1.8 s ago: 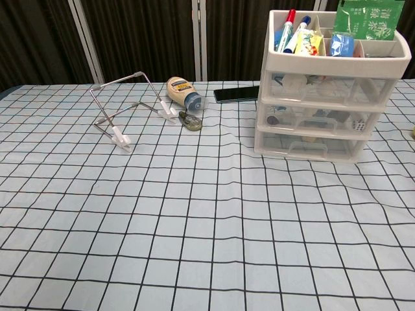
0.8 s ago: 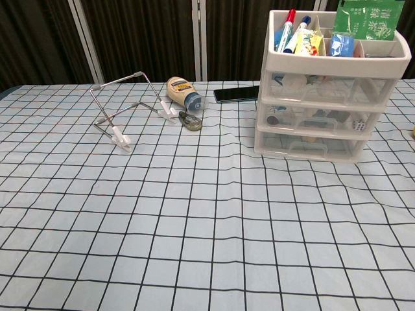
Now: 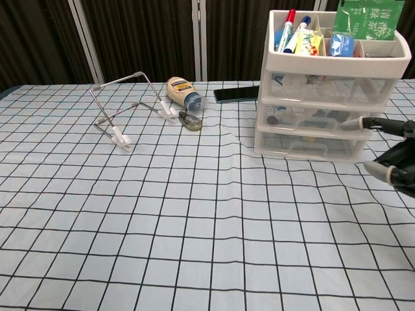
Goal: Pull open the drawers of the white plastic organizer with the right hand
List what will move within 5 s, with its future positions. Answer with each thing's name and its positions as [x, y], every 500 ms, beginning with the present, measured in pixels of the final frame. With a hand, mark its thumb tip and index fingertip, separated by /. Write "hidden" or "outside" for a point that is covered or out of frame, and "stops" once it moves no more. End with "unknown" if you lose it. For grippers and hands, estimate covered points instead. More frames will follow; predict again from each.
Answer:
right robot hand: [364, 165]/[340, 126] [306, 147]/[299, 132] [299, 138]/[298, 128] [302, 133]/[300, 123] [301, 133]/[298, 124] [300, 131]/[295, 124] [299, 133]/[294, 126] [298, 134]/[294, 128] [302, 135]/[295, 128] [303, 140]/[292, 133] [307, 141]/[294, 119]

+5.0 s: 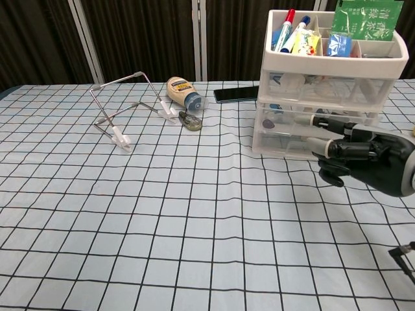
clear plastic drawer: [314, 119] [314, 119] [314, 119] [314, 119] [314, 119] [314, 120] [315, 123] [316, 128] [320, 133] [326, 139] [332, 143]
small white cylindrical cap: [307, 115] [307, 115] [307, 115] [307, 115] [307, 115] [307, 116] [307, 120] [308, 124] [311, 130] [317, 137] [321, 142]
right robot hand: [307, 141]/[294, 119] [326, 143]/[315, 95] [335, 142]/[324, 100] [333, 142]/[320, 102] [330, 147]/[317, 108] [330, 150]/[317, 117] [324, 144]/[314, 127] [329, 147]/[316, 133] [336, 153]/[322, 140] [345, 159]/[331, 149] [353, 164]/[339, 154]

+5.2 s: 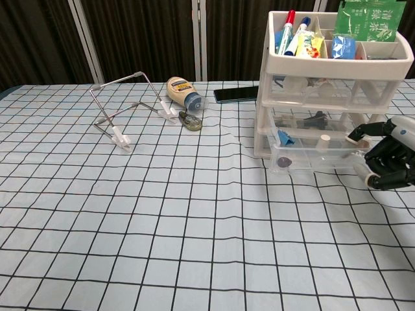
right robot hand: [356, 165]/[342, 155] [356, 181]/[338, 155] [355, 189]/[339, 136] [359, 151]/[343, 100] [349, 133]/[339, 105] [333, 141]/[325, 122] [330, 146]/[322, 127] [331, 151]/[319, 133] [330, 154]/[318, 139] [326, 152]/[318, 143] [325, 152]/[317, 144]

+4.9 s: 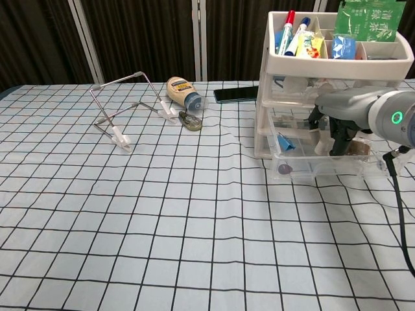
small white cylindrical cap: [322, 148] [322, 148] [320, 145] [322, 134] [333, 114] hidden hidden hidden hidden hidden hidden
right robot hand: [326, 152]/[317, 144] [325, 152]/[317, 144] [324, 150]/[315, 143] [325, 141]/[317, 133] [336, 122]/[327, 113] outside outside outside outside outside outside

